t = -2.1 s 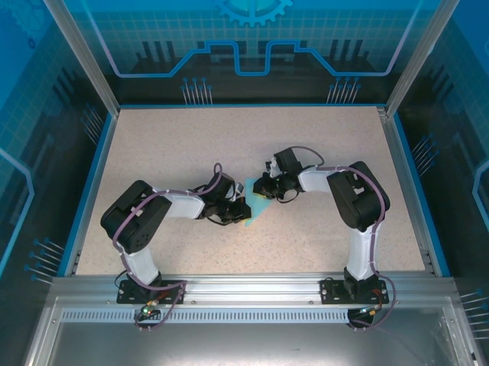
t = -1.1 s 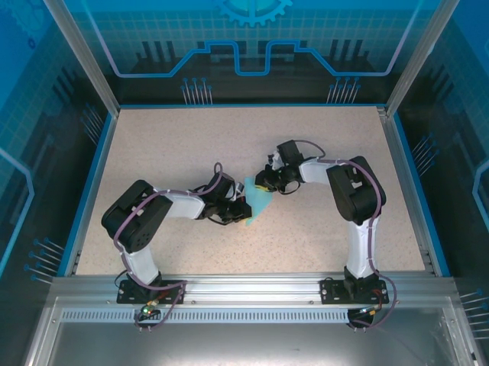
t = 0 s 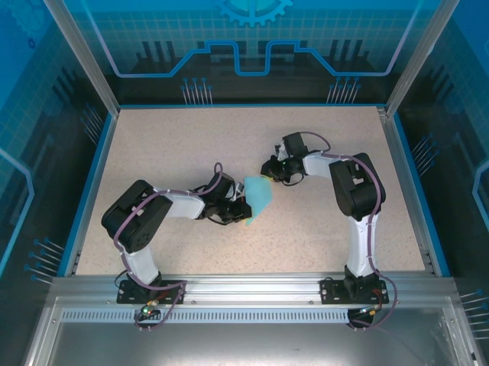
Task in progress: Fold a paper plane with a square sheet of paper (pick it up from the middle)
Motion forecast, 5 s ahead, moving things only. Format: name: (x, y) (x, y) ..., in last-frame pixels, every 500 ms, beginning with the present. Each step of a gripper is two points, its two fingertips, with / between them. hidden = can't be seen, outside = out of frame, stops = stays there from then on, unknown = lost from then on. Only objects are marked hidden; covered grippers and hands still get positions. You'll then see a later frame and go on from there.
light blue folded paper: (257, 197) (257, 197) (257, 197) (257, 197) (257, 207) stops
robot's left gripper: (251, 217)/(251, 217) (251, 217)/(251, 217) (251, 217)/(251, 217) (247, 215)/(249, 215) (239, 207)/(241, 205) (247, 220)/(248, 219) (248, 222)/(249, 221) (247, 220)/(250, 219) (246, 225)/(247, 225) stops
robot's right gripper: (261, 174)/(264, 176) (266, 167)/(269, 169) (252, 187)/(253, 188) (253, 193)/(254, 194) (253, 202)/(254, 203) (253, 201)/(255, 202) (251, 202)/(254, 203) (249, 208)/(251, 209) (250, 211)/(251, 212) (248, 212)/(249, 213) (252, 209)/(254, 210)

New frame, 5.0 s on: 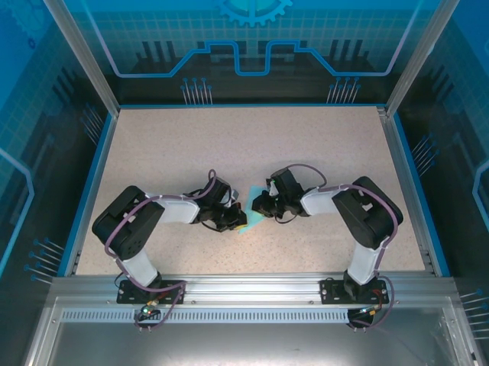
robot's left gripper: (246, 225)/(246, 225) (246, 225)/(246, 225) (246, 225)/(246, 225) (246, 225)/(246, 225) (246, 225)/(247, 224) (257, 205)/(259, 204) (255, 207)/(256, 207) (252, 215)/(252, 214) stops
robot's right gripper: (253, 209)/(254, 209) (266, 192)/(268, 193) (273, 186)/(275, 187) (262, 186)/(264, 187) (258, 203)/(260, 204) (258, 203)/(260, 204) (258, 203)/(260, 204) (257, 202)/(259, 203) (256, 199)/(259, 200) (255, 202)/(257, 203) (253, 202)/(255, 204)

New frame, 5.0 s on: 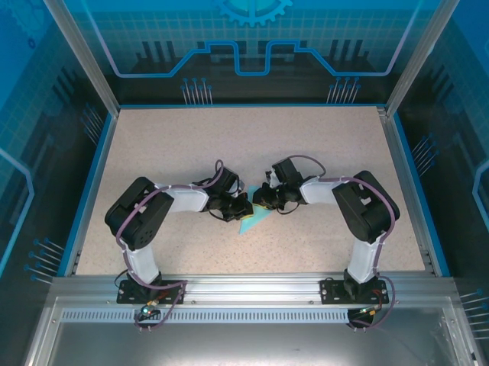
robot's left gripper: (252, 215)/(252, 215) (252, 217)/(252, 217) (246, 226)/(247, 225) (242, 231)/(243, 231) (238, 236)/(238, 236) (238, 218)/(240, 218) (244, 210)/(246, 209) stops
robot's right gripper: (253, 202)/(255, 204) (253, 202)/(255, 203) (253, 202)/(255, 203) (254, 203)/(255, 203) (253, 203)/(255, 203) (254, 198)/(258, 200) (273, 205)/(279, 208) (268, 209)/(274, 212) stops

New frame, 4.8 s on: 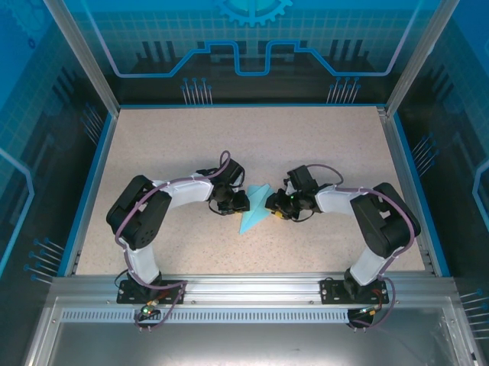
light blue folded paper: (257, 206) (255, 205) (254, 205) (258, 202) (261, 200) (272, 201) (276, 204) (256, 203) (251, 201) stops
robot's left gripper: (242, 211)/(246, 211) (242, 212)/(246, 211) (242, 212)/(246, 211) (242, 211)/(246, 211) (237, 207)/(242, 206) (216, 198)/(222, 196) (194, 199)/(203, 195) (189, 201)/(198, 197) (190, 204)/(200, 199) (195, 206)/(205, 202) (213, 208)/(222, 204)
robot's right gripper: (266, 208)/(272, 212) (261, 203)/(267, 208) (258, 200)/(263, 204) (256, 200)/(260, 203) (260, 199)/(261, 199) (286, 181)/(288, 181) (269, 197)/(271, 196) (246, 200)/(249, 200) (244, 196)/(250, 195) (247, 181)/(263, 183) (256, 191)/(264, 194)

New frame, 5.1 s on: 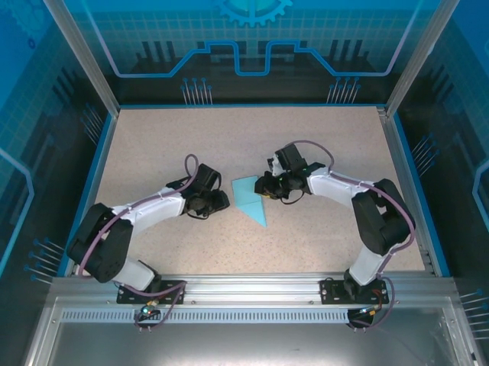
robot's left gripper: (215, 208)/(224, 204) (224, 206)/(232, 202) (229, 206)/(237, 201) (233, 206)/(242, 200) (235, 206)/(244, 200) (235, 206)/(243, 199) (238, 202)/(244, 197) (243, 198)/(244, 197) stops
robot's right gripper: (255, 192)/(259, 193) (257, 201)/(257, 201) (259, 203)/(259, 203) (259, 203)/(259, 203) (259, 203)/(259, 203) (259, 203)/(259, 203) (259, 203)/(259, 203) (258, 201)/(260, 203) (260, 198)/(267, 198) (254, 217)/(266, 210) (244, 218)/(253, 210)

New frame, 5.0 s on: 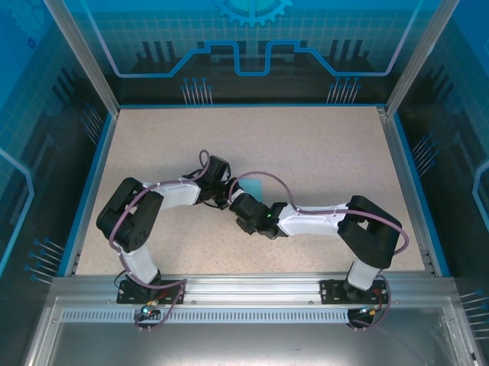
robot's left gripper: (244, 198)/(244, 198) (242, 199)/(242, 199) (243, 199)/(243, 198) (243, 199)/(243, 199) (244, 198)/(244, 198) (242, 199)/(245, 197) (233, 193)/(243, 186) (226, 190)/(236, 183) (235, 191)/(242, 185) (247, 195)/(253, 189) (250, 193)/(256, 188)
robot's right gripper: (245, 218)/(253, 210) (244, 214)/(251, 207) (254, 224)/(264, 216) (252, 219)/(260, 213) (254, 217)/(259, 212) (255, 216)/(258, 214) (256, 214)/(258, 213) stops

